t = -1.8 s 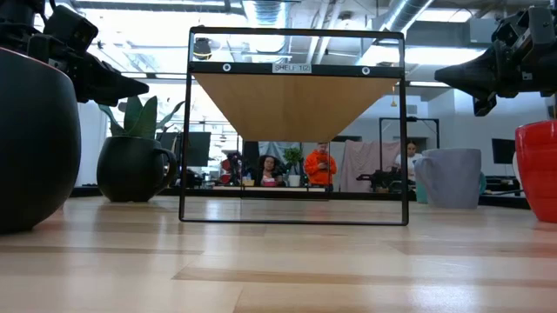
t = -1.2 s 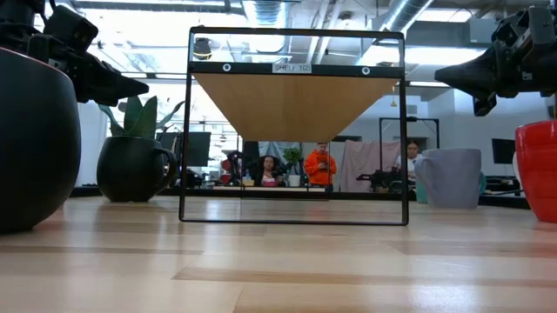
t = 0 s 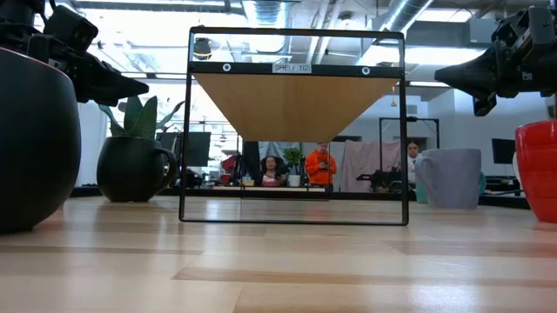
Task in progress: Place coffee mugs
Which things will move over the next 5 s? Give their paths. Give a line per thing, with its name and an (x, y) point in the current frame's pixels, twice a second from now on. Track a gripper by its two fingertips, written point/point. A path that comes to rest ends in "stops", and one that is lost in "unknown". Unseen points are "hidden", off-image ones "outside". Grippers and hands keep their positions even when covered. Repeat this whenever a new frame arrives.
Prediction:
robot's left gripper: (146, 89)/(146, 89) (146, 89)/(146, 89) (146, 89)/(146, 89) (146, 89)/(146, 89) (146, 89)/(146, 89) (146, 89)/(146, 89) (146, 89)/(146, 89) (146, 89)/(146, 89) (142, 78)/(142, 78) (147, 60)/(139, 52) (103, 89)/(69, 75)

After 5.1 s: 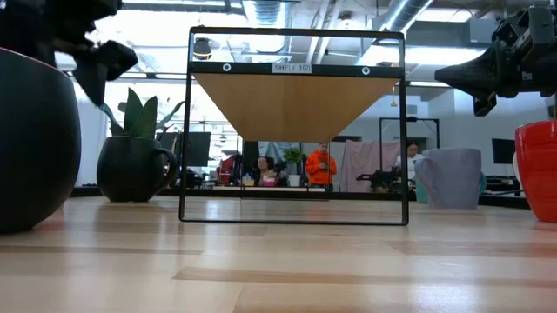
robot's left gripper: (102, 104)/(66, 96) (97, 132)/(57, 133) (108, 119)/(73, 123) (92, 86)/(53, 80) (54, 114)/(7, 112) (32, 125)/outside (31, 137)/outside (30, 137)/outside (30, 137)/outside (28, 148)/outside (11, 145)/(7, 145)

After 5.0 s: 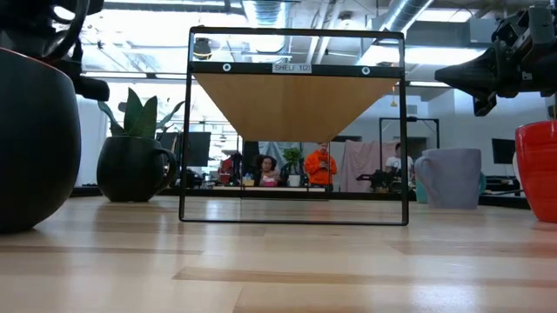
pink mug: hidden (42, 68) (214, 43) (254, 83) hidden hidden hidden hidden hidden hidden hidden
robot's left gripper: (11, 145)/(7, 145) (73, 62)/(73, 62) (212, 34)/(212, 34) (249, 76)/(249, 76) (241, 86)/(242, 85) (247, 94)/(247, 94) (254, 95)/(255, 94) (256, 95)/(258, 94) (261, 78)/(266, 75) (276, 26)/(280, 17) (239, 11)/(238, 1)

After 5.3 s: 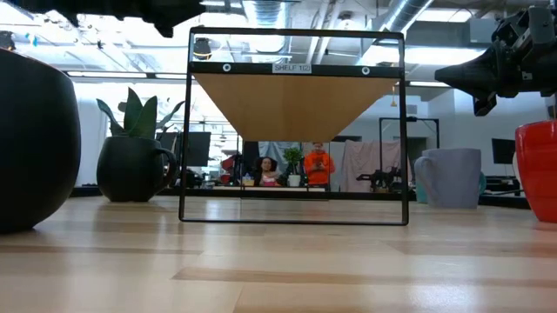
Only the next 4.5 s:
teal mug: (446, 180) (446, 180) (446, 180) (446, 180) (445, 179) (437, 166) (388, 91) (343, 76) hidden hidden
robot's left gripper: (205, 7)/outside (195, 17)/(187, 8) (193, 16)/(184, 6) (193, 23)/(185, 11) (195, 29)/(188, 19) (196, 36)/(191, 27) (197, 37)/(192, 28) (196, 41)/(192, 32) (197, 41)/(192, 32) (197, 44)/(194, 37)
robot's right gripper: (435, 77)/(435, 79) (439, 38)/(438, 40) (419, 79)/(427, 86) (410, 133)/(426, 134) (409, 166)/(425, 165) (417, 157)/(419, 156) (367, 67)/(369, 68) (323, 62)/(324, 63) (312, 80)/(313, 80) (303, 83)/(307, 84)

